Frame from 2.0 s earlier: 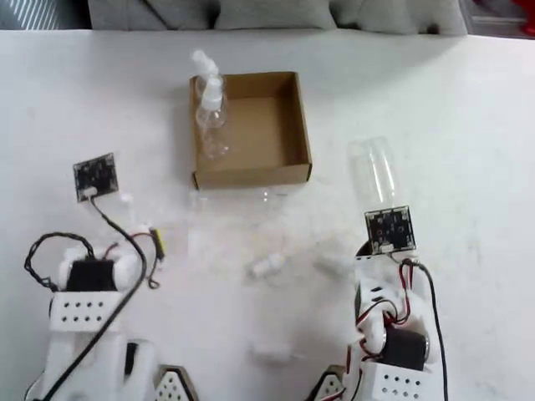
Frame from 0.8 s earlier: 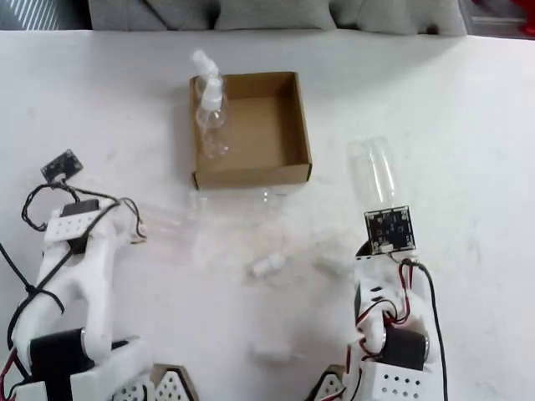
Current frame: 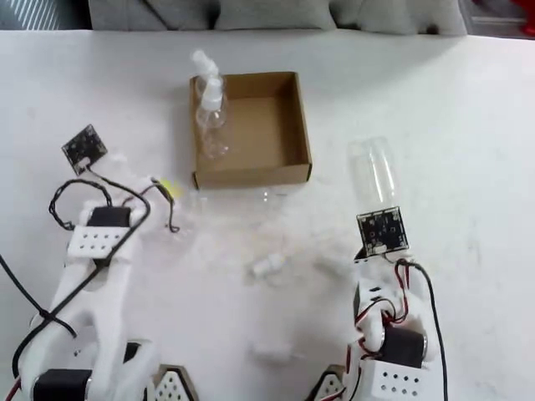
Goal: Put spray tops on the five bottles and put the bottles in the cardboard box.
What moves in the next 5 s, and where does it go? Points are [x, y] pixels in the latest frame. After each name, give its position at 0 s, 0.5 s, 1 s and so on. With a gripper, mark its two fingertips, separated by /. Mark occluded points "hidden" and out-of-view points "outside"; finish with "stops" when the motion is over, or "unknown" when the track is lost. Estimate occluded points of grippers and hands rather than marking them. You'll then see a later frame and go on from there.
clear plastic bottle: [157, 211] [148, 232] [140, 254] [146, 256] [156, 253] [177, 248] [183, 248] stops
left gripper: [144, 209]/[181, 192] [127, 220]/[166, 201] [110, 232]/[152, 209] [117, 237]/[160, 218] [130, 240]/[174, 228] [152, 242]/[198, 240] [159, 244]/[212, 243] [155, 235]/[217, 230] [159, 238]/[217, 231] [160, 233]/[217, 227] [163, 235]/[217, 231]
right gripper: [365, 246]/[381, 243] [365, 246]/[381, 243] [365, 246]/[381, 243] [365, 246]/[381, 244] [364, 247]/[380, 244] [364, 248]/[380, 245] [361, 249]/[377, 246] [361, 249]/[377, 246] [361, 249]/[377, 246] [355, 251]/[371, 247] [355, 251]/[371, 247]

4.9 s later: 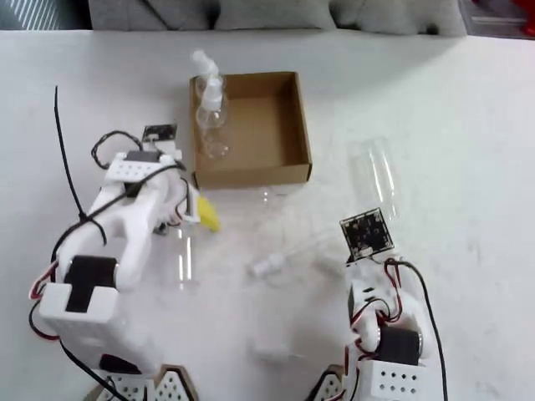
clear plastic bottle: [183, 248] [183, 248] [183, 246] [174, 235] [166, 224] [157, 199] [156, 195] [158, 201] [159, 204] stops
left gripper: [162, 235]/[218, 231] [166, 235]/[211, 231] [174, 231]/[208, 231] [165, 212]/[204, 209] [156, 192]/[200, 187] [145, 168]/[191, 166] [144, 162]/[190, 168] [148, 169]/[192, 176] [150, 174]/[193, 180] stops
right gripper: [355, 251]/[371, 247] [355, 251]/[371, 247] [355, 251]/[371, 247] [355, 251]/[371, 247] [355, 251]/[371, 247] [355, 251]/[371, 247] [355, 251]/[371, 247] [341, 259]/[358, 252] [306, 286]/[314, 266] [276, 305]/[274, 272] [273, 295]/[269, 265]

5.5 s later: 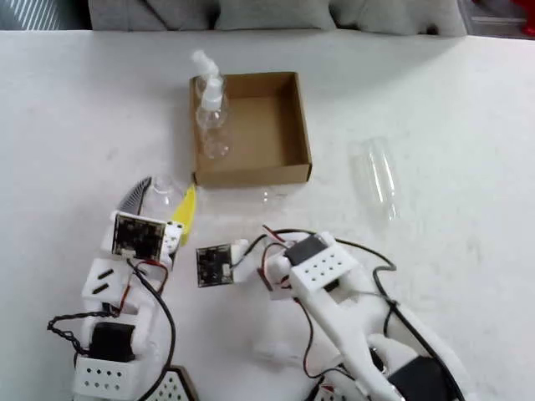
clear plastic bottle: [160, 205] [160, 205] [160, 205] [172, 208] [185, 211] [227, 229] [237, 234] [238, 235] [237, 236] stops
white spray top: hidden hidden hidden hidden [197, 85] [260, 107] [262, 97] [246, 100] [237, 107] [221, 124] [216, 116]
left gripper: [151, 176]/[194, 184] [151, 176]/[194, 184] [151, 176]/[194, 184] [165, 179]/[207, 190] [179, 181]/[220, 197] [224, 199]/[266, 217] [235, 203]/[277, 223] [237, 205]/[275, 228] [237, 206]/[273, 231] [231, 205]/[269, 232] [230, 205]/[267, 232]
right gripper: [269, 286]/[264, 257] [269, 274]/[267, 257] [316, 134]/[336, 129] [251, 114]/[279, 106] [185, 94]/[223, 82] [238, 110]/[276, 99] [241, 99]/[275, 89] [226, 101]/[258, 92] [218, 108]/[250, 99] [204, 127]/[234, 116] [199, 118]/[229, 107]

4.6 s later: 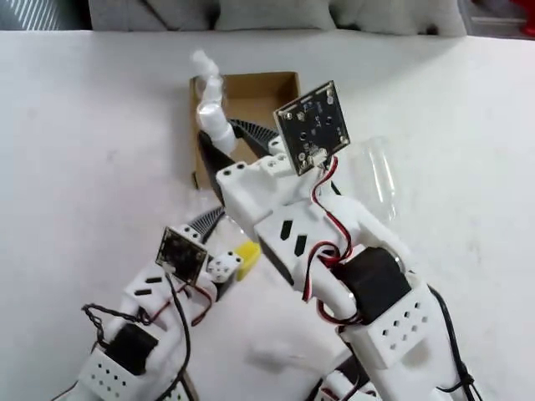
white spray top: [217, 129] [216, 113] [216, 129] [223, 153] [236, 179] [247, 196] [242, 200] [242, 201] [243, 198] [241, 203] [241, 203]
left gripper: [230, 205]/[267, 232] [230, 205]/[267, 232] [230, 205]/[267, 232] [230, 205]/[267, 232] [230, 205]/[268, 231] [232, 204]/[273, 224] stops
right gripper: [201, 131]/[230, 119] [198, 115]/[228, 104] [200, 131]/[229, 120] [209, 156]/[236, 146] [222, 184]/[247, 176] [231, 199]/[257, 194] [227, 203]/[252, 196] [227, 203]/[252, 196] [228, 201]/[257, 192] [228, 207]/[269, 189] [233, 205]/[292, 183]

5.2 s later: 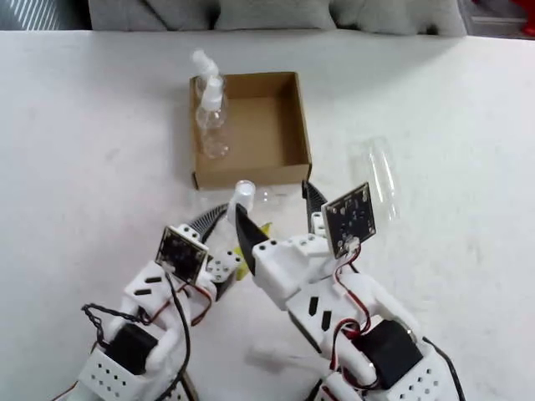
clear plastic bottle: [232, 232] [209, 215] [191, 185] [183, 154] [201, 124] [203, 134] [207, 139] [210, 144] [210, 145] [215, 149] [214, 151]
white spray top: [242, 201] [214, 181] [180, 165] [170, 128] [205, 88] [202, 101] [206, 108] [210, 113] [211, 116] [220, 115] [216, 122]
left gripper: [231, 202]/[272, 222] [199, 186]/[248, 197] [163, 160]/[231, 161] [151, 124]/[228, 123] [186, 93]/[240, 96] [189, 106]/[232, 109] [193, 112]/[235, 115] [197, 117]/[237, 121] [197, 119]/[237, 124] [201, 125]/[251, 139] [201, 129]/[252, 141]
right gripper: [237, 203]/[304, 180] [313, 209]/[363, 206] [360, 218]/[379, 222] [370, 224]/[389, 230] stops

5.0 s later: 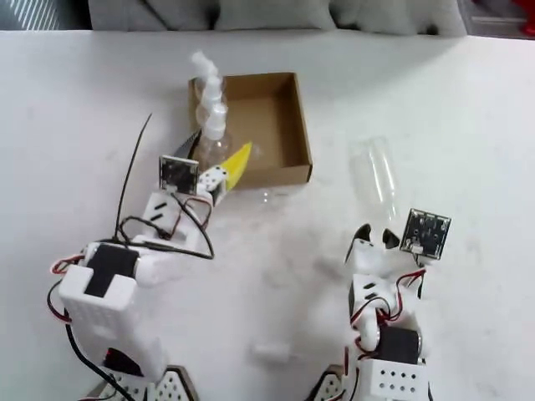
left gripper: [201, 129]/[252, 141] [192, 128]/[247, 141] [164, 149]/[180, 152] [114, 191]/[126, 192] [79, 233]/[96, 230] [62, 246]/[79, 241] stops
right gripper: [368, 224]/[386, 229] [368, 224]/[386, 229] [368, 224]/[386, 229] [366, 224]/[384, 228] [341, 221]/[355, 221] [266, 207]/[274, 203] [243, 209]/[250, 204] [219, 211]/[226, 206] [209, 205]/[217, 200] [208, 194]/[217, 189] [208, 192]/[217, 188]

